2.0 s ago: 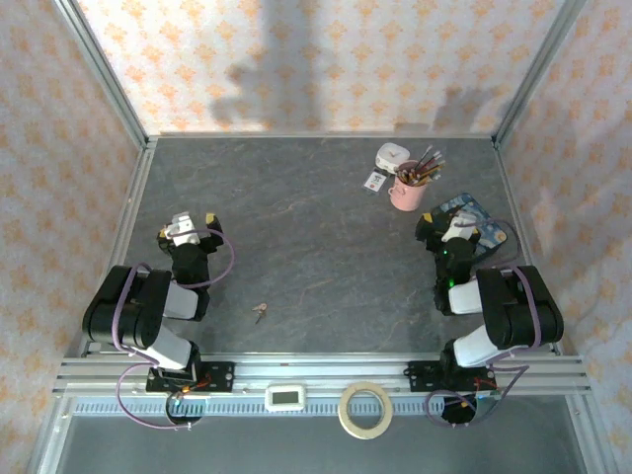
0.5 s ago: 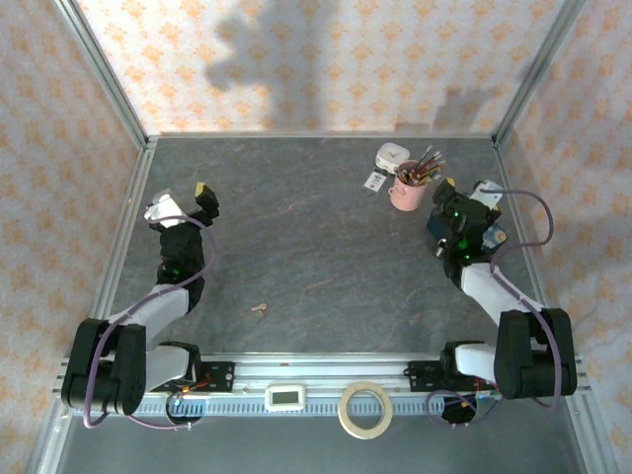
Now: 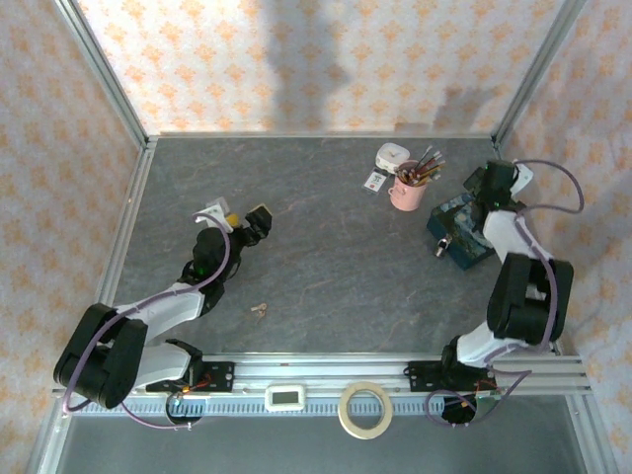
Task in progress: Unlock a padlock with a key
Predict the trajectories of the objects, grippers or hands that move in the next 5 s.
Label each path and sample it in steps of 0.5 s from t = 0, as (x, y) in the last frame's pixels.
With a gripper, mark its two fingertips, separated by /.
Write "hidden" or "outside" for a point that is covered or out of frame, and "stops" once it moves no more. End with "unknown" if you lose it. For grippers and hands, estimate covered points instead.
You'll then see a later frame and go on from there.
blue Starry Night tin box: (467, 231) (451, 237) (434, 243) (413, 246) (376, 239) (340, 231) (320, 223) (312, 213) (304, 204) stops
small padlock: (441, 248) (426, 255) (410, 261) (392, 266) (362, 262) (331, 257) (315, 250) (308, 241) (301, 232) stops
small keys on a ring: (260, 311) (260, 311) (260, 311) (260, 311) (260, 311) (260, 311) hidden hidden hidden (290, 305) hidden
robot's left gripper: (242, 210)/(267, 203) (249, 216)/(272, 210) (250, 217)/(273, 210) (252, 218)/(274, 210) (251, 216)/(272, 208) (251, 217)/(271, 208) (243, 225)/(264, 216) (256, 279)/(277, 271) (282, 303)/(303, 297) (277, 270)/(299, 260) (242, 256)/(260, 240)
robot's right gripper: (477, 178)/(509, 196) (459, 193)/(486, 204) (419, 209)/(447, 218) (436, 234)/(467, 251) (413, 239)/(434, 249) (365, 231)/(381, 234) (317, 194)/(333, 195) (319, 193)/(344, 189) (331, 253)/(355, 248) (314, 296)/(328, 288) (277, 305)/(287, 299)

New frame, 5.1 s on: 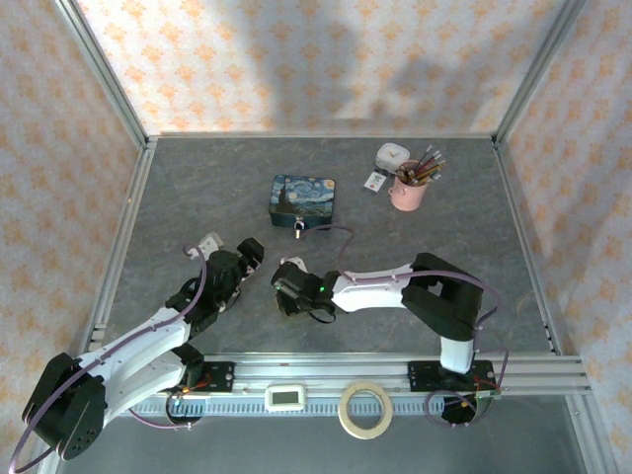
small keys on a ring: hidden (305, 290) hidden hidden hidden hidden hidden hidden (338, 259) (335, 253) (336, 252)
robot's left gripper: (241, 256)/(260, 240) (254, 249)/(270, 235) (285, 259)/(298, 246) (303, 262)/(314, 247) (294, 255)/(305, 241) (281, 248)/(293, 234) (277, 247)/(289, 232) (277, 245)/(290, 232) (304, 253)/(317, 246) (327, 254)/(334, 248) (334, 251)/(341, 250)
robot's right gripper: (278, 304)/(286, 299) (305, 292)/(305, 292) (310, 270)/(310, 270) (309, 272)/(309, 272) (321, 285)/(332, 282) (321, 274)/(336, 270) (326, 274)/(334, 270) (335, 269)/(335, 269) (338, 248)/(338, 248) (333, 245)/(333, 245) (333, 241)/(333, 241)

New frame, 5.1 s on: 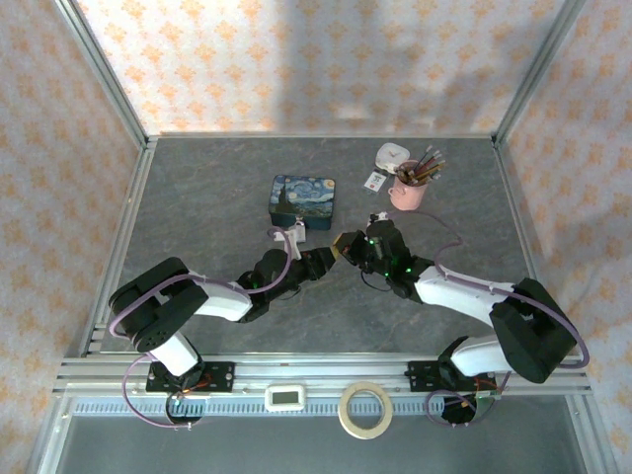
small keys on a ring: (336, 252) (337, 252) (338, 253) (340, 254) (339, 257) (338, 257) (338, 255) (338, 254) (336, 241) stops
robot's left gripper: (335, 251)/(341, 251) (340, 251)/(340, 251) (347, 246)/(347, 246) (340, 251)/(340, 252) (339, 255)/(339, 255) (337, 257)/(337, 257) (338, 257)/(338, 257) (328, 239)/(340, 246) (328, 232)/(334, 232) (337, 229)/(337, 229) (340, 228)/(340, 228)
robot's right gripper: (333, 241)/(333, 241) (332, 238)/(339, 241) (346, 229)/(355, 224) (341, 254)/(344, 248) (342, 254)/(346, 245) (336, 252)/(338, 246) (336, 253)/(336, 251) (338, 249)/(338, 249) (338, 237)/(338, 237) (340, 232)/(340, 232) (338, 234)/(341, 232)

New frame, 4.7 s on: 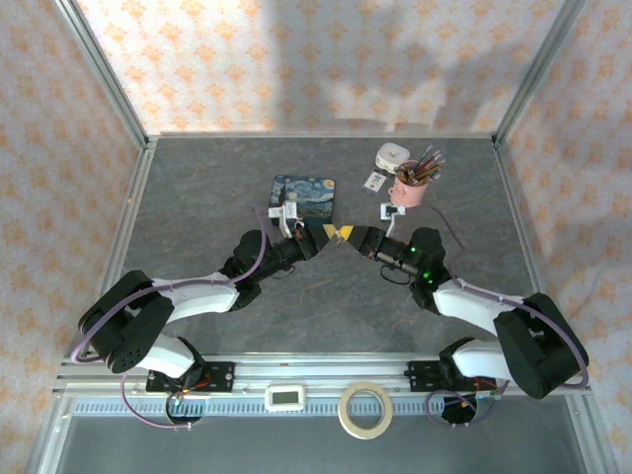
small padlock: (299, 230) (299, 230) (299, 230) hidden hidden hidden hidden hidden hidden (314, 224) (315, 224)
robot's left gripper: (337, 228)/(337, 228) (340, 230)/(340, 230) (339, 229)/(339, 229) (290, 224)/(304, 219) (296, 228)/(314, 225) (307, 222)/(313, 221) (312, 222)/(318, 221) (316, 221)/(317, 221) (320, 226)/(321, 226) (324, 221)/(324, 221) (324, 221)/(324, 221)
robot's right gripper: (339, 232)/(340, 232) (336, 237)/(338, 235) (337, 236)/(337, 236) (341, 238)/(341, 238) (347, 241)/(347, 241) (347, 242)/(347, 242) (346, 243)/(346, 243) (346, 243)/(346, 243) (344, 250)/(344, 250) (333, 243)/(333, 243) (328, 236)/(328, 236)

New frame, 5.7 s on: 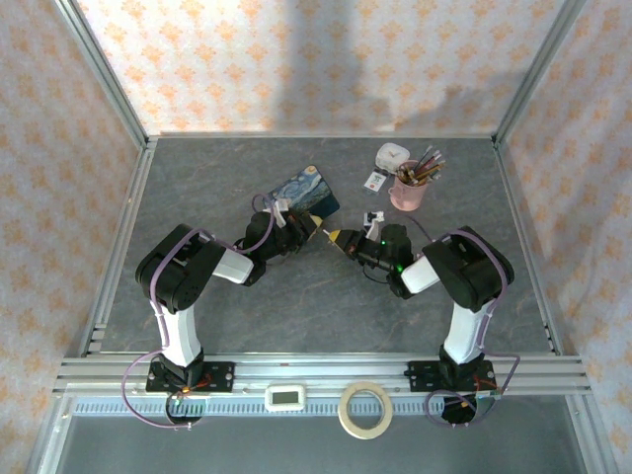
blue Starry Night tin box: (302, 201) (303, 201) (300, 201) (297, 201) (293, 200) (299, 202) (302, 203) (304, 204) (307, 206) (310, 210) (313, 215)
robot's right gripper: (328, 237)/(328, 237) (328, 236)/(328, 236) (325, 235)/(325, 235) (323, 232)/(323, 232) (320, 228)/(320, 228) (319, 232)/(319, 232) (319, 233)/(319, 233) (319, 229)/(319, 229) (317, 229)/(317, 229) (316, 229)/(319, 234) (322, 236)/(327, 241)

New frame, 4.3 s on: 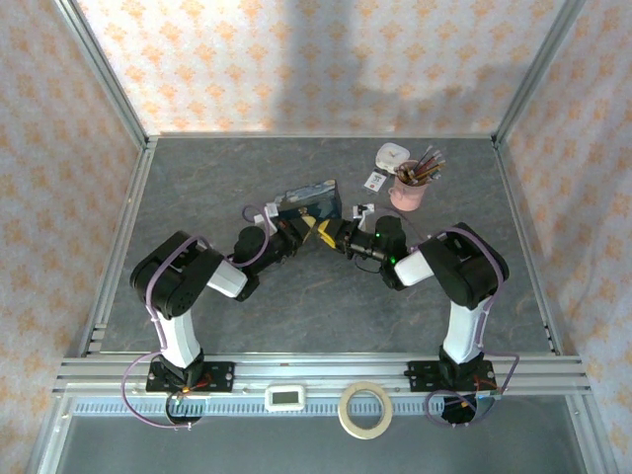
blue Starry Night tin box: (309, 206) (312, 214) (315, 215) (319, 217) (321, 218) (321, 218) (318, 220) stops
small padlock: (310, 222) (314, 226) (317, 232) (320, 235) (322, 237) (321, 235) (320, 238) (320, 241) (316, 250) (313, 253) hidden
small keys on a ring: (319, 231) (323, 236) (326, 243) (328, 247) (330, 249) (329, 247) (327, 254) (329, 254) (329, 260) (327, 262) hidden
robot's left gripper: (319, 222)/(319, 222) (321, 226)/(321, 226) (323, 233)/(324, 233) (326, 237)/(326, 237) (329, 239)/(329, 239) (329, 235)/(329, 235) (327, 240)/(327, 239) (327, 243)/(327, 243) (323, 250)/(327, 246) (303, 248)/(311, 238) (268, 231)/(275, 220)
robot's right gripper: (316, 228)/(317, 231) (319, 235)/(322, 240) (328, 235)/(332, 239) (326, 240)/(331, 243) (325, 245)/(327, 247) (327, 243)/(327, 243) (326, 247)/(326, 247) (327, 241)/(328, 249) (340, 243)/(349, 248) (333, 246)/(346, 245) (290, 261)/(305, 251)

